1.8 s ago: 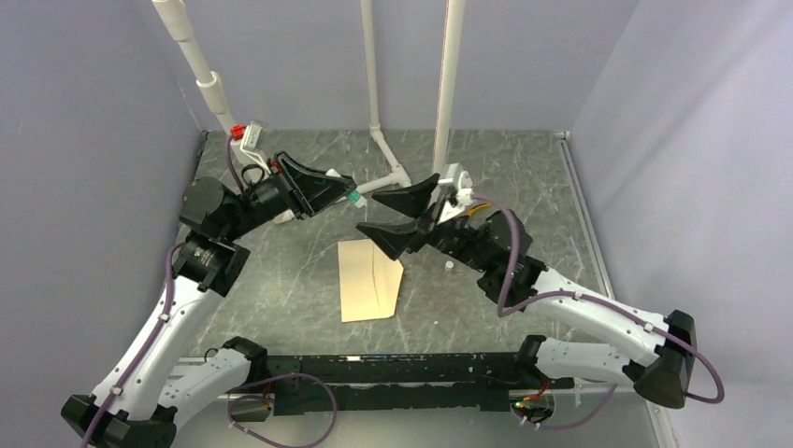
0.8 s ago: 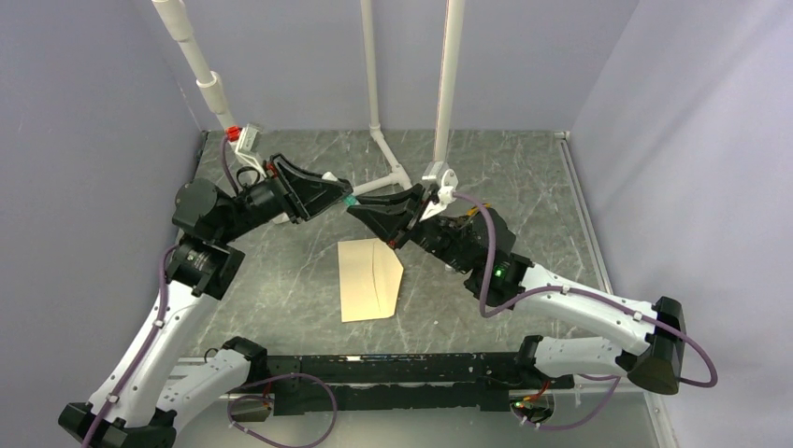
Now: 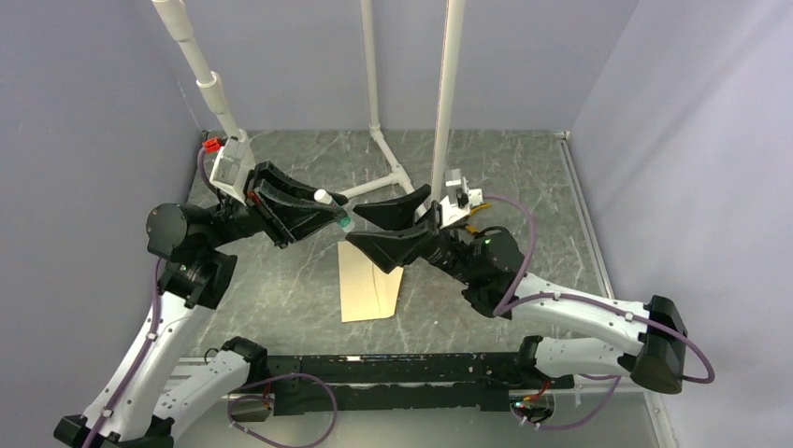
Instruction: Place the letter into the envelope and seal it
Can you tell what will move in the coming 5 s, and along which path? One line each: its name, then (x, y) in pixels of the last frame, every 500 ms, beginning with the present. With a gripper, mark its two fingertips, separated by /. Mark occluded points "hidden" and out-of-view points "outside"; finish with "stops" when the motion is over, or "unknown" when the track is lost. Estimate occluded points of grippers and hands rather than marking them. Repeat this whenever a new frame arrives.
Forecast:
green and white glue stick: (335, 212) (342, 191) (341, 192) (342, 201) (342, 219) (339, 226) (341, 215) (342, 204) (341, 217) (341, 222) (342, 205)
robot's left gripper: (345, 200)/(345, 205) (349, 181)/(351, 183) (347, 183)/(349, 185) (349, 186)/(351, 188) (350, 217)/(349, 224) (352, 212)/(352, 218) (353, 192)/(354, 194) (350, 195)/(351, 198) (350, 198)/(351, 201) (347, 213)/(347, 219) (350, 197)/(350, 199)
robot's right gripper: (346, 233)/(353, 208) (337, 216)/(359, 190) (346, 209)/(353, 200) (346, 212)/(352, 205) (347, 245)/(349, 238) (364, 246)/(375, 212) (338, 227)/(354, 205) (347, 218)/(365, 199) (352, 218)/(355, 214) (349, 253)/(364, 221) (331, 235)/(350, 203)

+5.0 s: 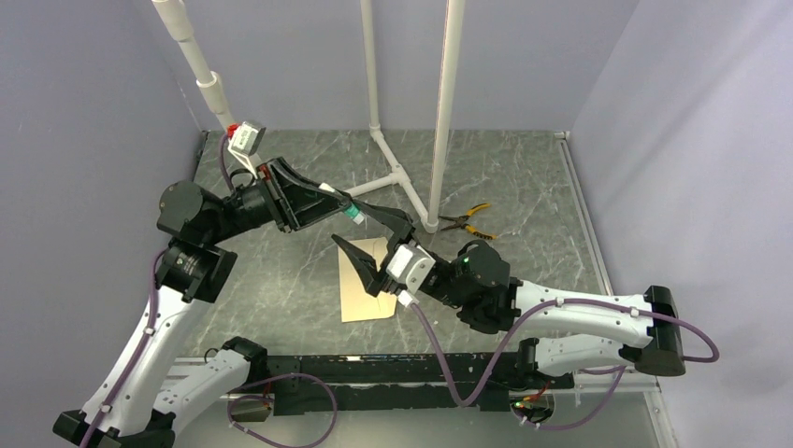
green and white glue stick: (342, 204) (340, 204) (339, 204) (361, 200) (364, 212) (367, 213) (368, 208) (365, 205) stops
robot's right gripper: (331, 235)/(350, 202) (337, 215)/(348, 200) (335, 206)/(341, 198) (356, 203)/(362, 194) (361, 218)/(367, 208) (365, 215)/(370, 206) (362, 216)/(372, 199) (346, 217)/(359, 189) (347, 215)/(363, 185) (346, 205)/(356, 186) (343, 200)/(349, 188)

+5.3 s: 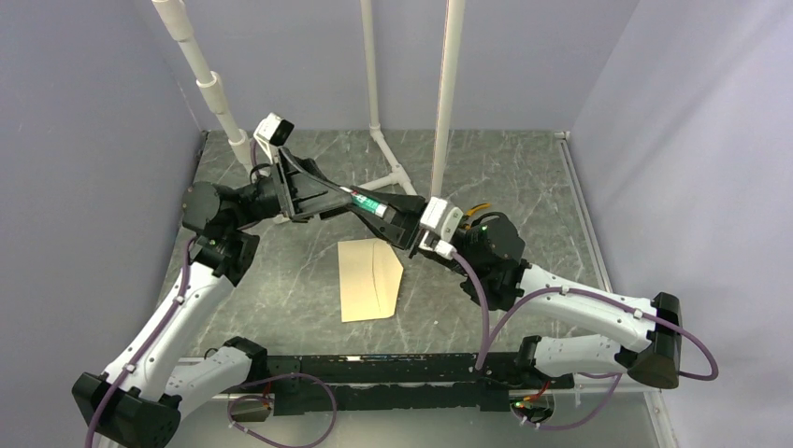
robot's left gripper: (364, 198)/(352, 195) (335, 218)/(344, 216) (348, 261)/(349, 260) stops
robot's right gripper: (344, 198)/(350, 187) (380, 216)/(388, 212) (368, 267)/(375, 265) (365, 277)/(373, 275) (364, 279)/(372, 278) (369, 269)/(376, 268) (362, 259)/(369, 258) (369, 268)/(376, 267) (365, 266)/(372, 265) (370, 268)/(377, 267) (357, 258)/(364, 257)

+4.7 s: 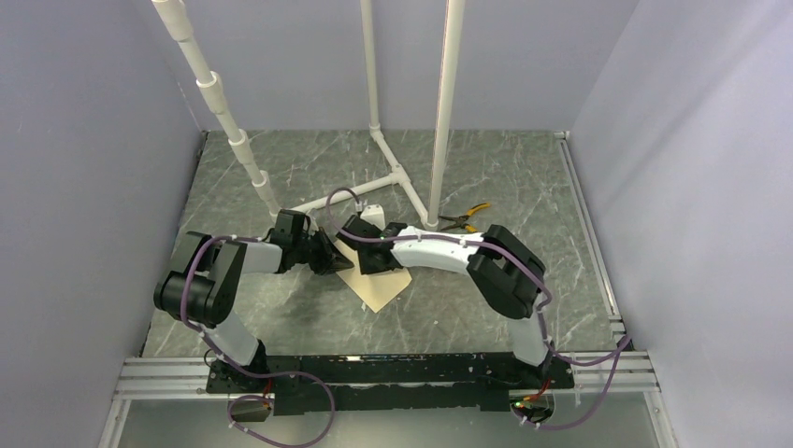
green and white glue stick: hidden hidden hidden hidden hidden hidden hidden hidden (440, 252) (435, 245) (431, 239)
robot's left gripper: (351, 265)/(351, 265) (351, 265)/(351, 265) (351, 265)/(351, 265) (351, 265)/(351, 265) (351, 265)/(351, 265) (350, 265)/(350, 265) (346, 250)/(346, 250) (332, 235)/(349, 225) (326, 259)/(348, 247) stops
robot's right gripper: (368, 268)/(376, 266) (359, 260)/(366, 259) (365, 269)/(372, 267) (359, 256)/(365, 255) (371, 269)/(378, 268) (361, 262)/(368, 261) (366, 234)/(374, 234) (401, 248)/(407, 249) (430, 251)/(435, 255) (422, 233)/(425, 238) (422, 235)/(425, 242)

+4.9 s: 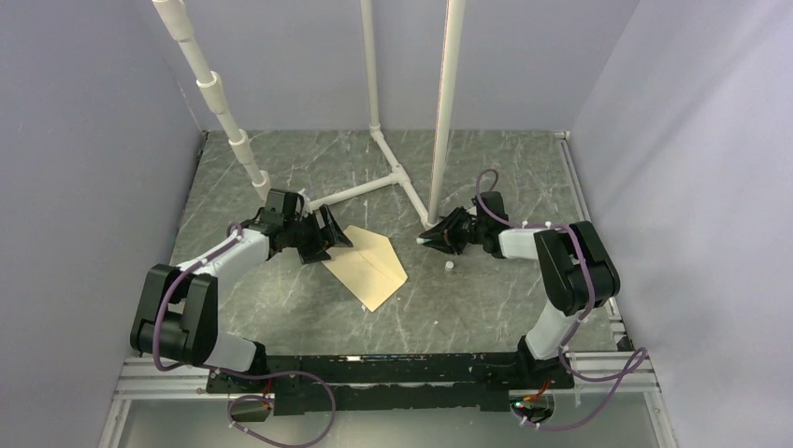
white pipe stand: (335, 126) (326, 125) (317, 123) stops
robot's left gripper: (330, 256)/(351, 245) (327, 254)/(348, 243) (330, 260)/(340, 255) (335, 261)/(343, 257) (338, 262)/(344, 259) (340, 261)/(345, 259) (341, 261)/(346, 259) (355, 250)/(360, 248) (362, 261)/(366, 258) stops
robot's right gripper: (421, 236)/(424, 241) (423, 233)/(428, 241) (397, 231)/(399, 232) (406, 245)/(409, 246) (397, 259)/(400, 260) (381, 263)/(383, 264) (381, 282)/(384, 282) (379, 282)/(383, 282) (380, 283)/(383, 282) (369, 272)/(371, 271) (370, 271)/(372, 271)

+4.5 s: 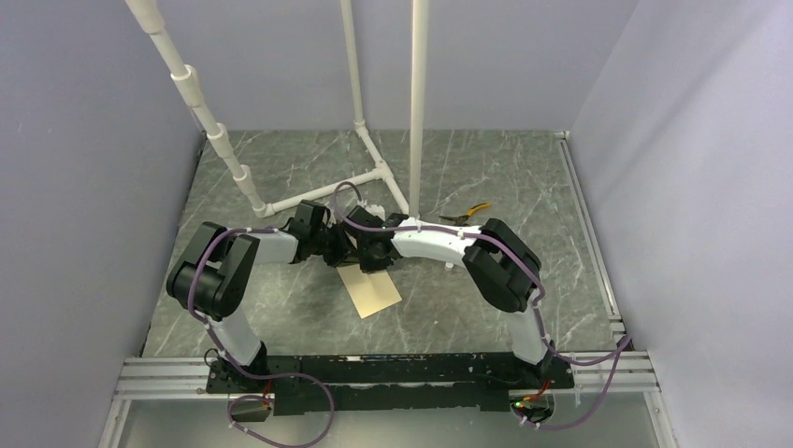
robot's left gripper: (363, 261)/(364, 260) (366, 260)/(366, 260) (367, 260)/(368, 259) (374, 234)/(374, 233) (371, 245)/(371, 245) stops
robot's right gripper: (368, 271)/(371, 270) (373, 274)/(374, 274) (395, 289)/(397, 288) (379, 257)/(381, 256) (368, 252)/(370, 252) (364, 254)/(365, 254) (361, 261)/(363, 261) (361, 267)/(361, 266) (362, 272)/(362, 272) (372, 281)/(372, 281) (396, 290)/(396, 289)

